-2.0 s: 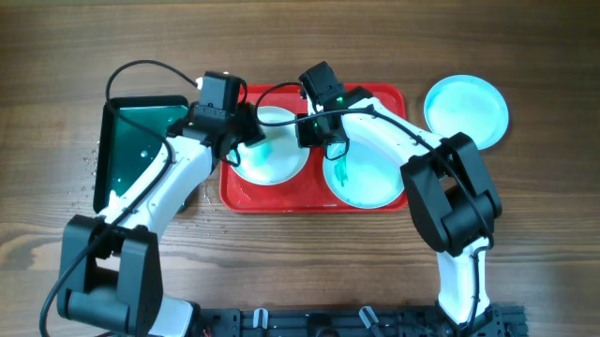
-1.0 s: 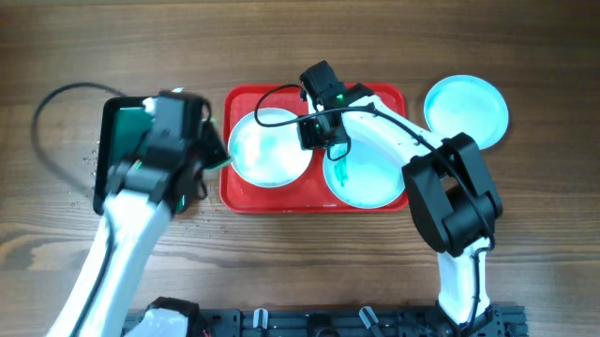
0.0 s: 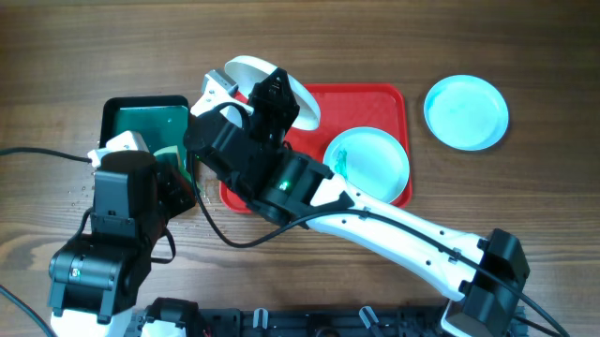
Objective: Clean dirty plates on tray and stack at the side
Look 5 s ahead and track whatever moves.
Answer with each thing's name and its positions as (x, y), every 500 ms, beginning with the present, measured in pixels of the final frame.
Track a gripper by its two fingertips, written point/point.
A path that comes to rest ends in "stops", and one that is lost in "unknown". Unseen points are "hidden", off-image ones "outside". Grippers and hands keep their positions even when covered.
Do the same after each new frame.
white plate: (273, 93) (337, 86) (396, 88) (426, 98) (457, 108) (467, 111) stops
light teal plate: (366, 168) (366, 168) (366, 168) (366, 168) (366, 168) (366, 168) (366, 168) (362, 167) (355, 167) (322, 158) (293, 154)
green sponge: (176, 170) (177, 170) (178, 171) (180, 171) (181, 171) (182, 171) (182, 171) (182, 171) (182, 171) (201, 169) (234, 163)
robot's left gripper: (170, 174)/(170, 174) (170, 174)/(170, 174) (170, 174)/(170, 174) (170, 174)/(170, 174) (173, 173)/(173, 173) (174, 173)/(174, 173) (174, 173)/(174, 173) (174, 173)/(175, 173) (175, 173)/(175, 173) (178, 172)/(178, 172) (225, 155)/(225, 155)
robot's right gripper: (281, 72)/(281, 71) (358, 75)/(358, 75) (512, 96)/(512, 96) (494, 103)/(522, 116) (392, 141)/(416, 144) (395, 163)/(416, 165) (398, 165)/(412, 166) (397, 165)/(411, 166) (389, 161)/(401, 163) (374, 156)/(375, 156) (326, 155)/(326, 155)

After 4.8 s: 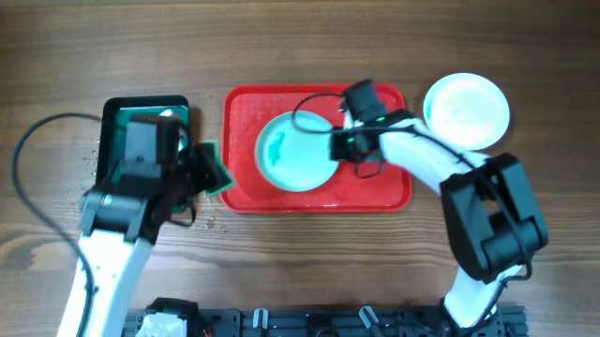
light teal plate: (298, 151) (286, 158) (298, 157) (298, 157) (297, 157) (296, 157) (292, 157) (294, 157) (288, 157) (294, 162) (305, 126)
green sponge: (215, 168) (263, 155) (286, 157) (296, 154) (278, 153) (292, 153) (268, 153) (286, 167) (268, 160) (168, 149) (153, 153)
robot's left gripper: (206, 164)/(206, 164) (258, 150)/(258, 150) (285, 154)/(285, 154) (294, 150)/(294, 150) (260, 136)/(260, 136) (293, 150)/(293, 150) (252, 149)/(252, 149) (284, 163)/(284, 163) (240, 151)/(240, 151) (161, 144)/(161, 144) (143, 151)/(143, 151)
robot's right gripper: (338, 152)/(339, 152) (322, 158)/(330, 158) (337, 156)/(337, 156) (337, 156)/(337, 156) (336, 156)/(337, 156) (337, 156)/(337, 156) (331, 156)/(331, 156) (333, 156)/(333, 156) (327, 159)/(328, 159) (336, 157)/(336, 157) (341, 102)/(342, 102)

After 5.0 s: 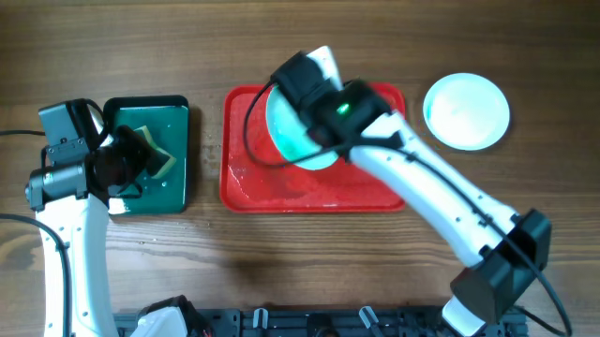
light teal plate: (305, 126) (295, 110) (310, 90) (446, 92) (474, 100) (467, 109) stops
robot's left gripper: (143, 151)/(143, 151) (143, 151)/(144, 151) (144, 151)/(144, 151) (144, 151)/(144, 151) (143, 149)/(143, 149) (129, 147)/(130, 147) (134, 151)/(140, 142) (135, 143)/(151, 120) (139, 158)/(166, 123) stops
robot's right gripper: (341, 102)/(342, 102) (307, 89)/(307, 89) (315, 85)/(315, 85) (513, 90)/(513, 90) (483, 104)/(498, 112) (381, 114)/(398, 115) (330, 142)/(350, 138) (416, 189)/(440, 186) (423, 215)/(479, 215) (425, 215)/(481, 217) (453, 180)/(503, 184)

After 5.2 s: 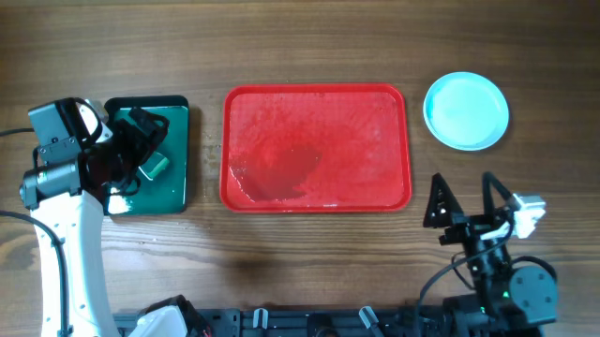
robot's left gripper: (139, 158)/(166, 123) (139, 158)/(167, 123) (139, 158)/(167, 123) (139, 158)/(167, 123) (139, 158)/(167, 123) (135, 160)/(164, 125) (195, 157)/(240, 168) (190, 159)/(240, 178) (156, 180)/(203, 176) (152, 179)/(202, 177) (151, 178)/(202, 178)

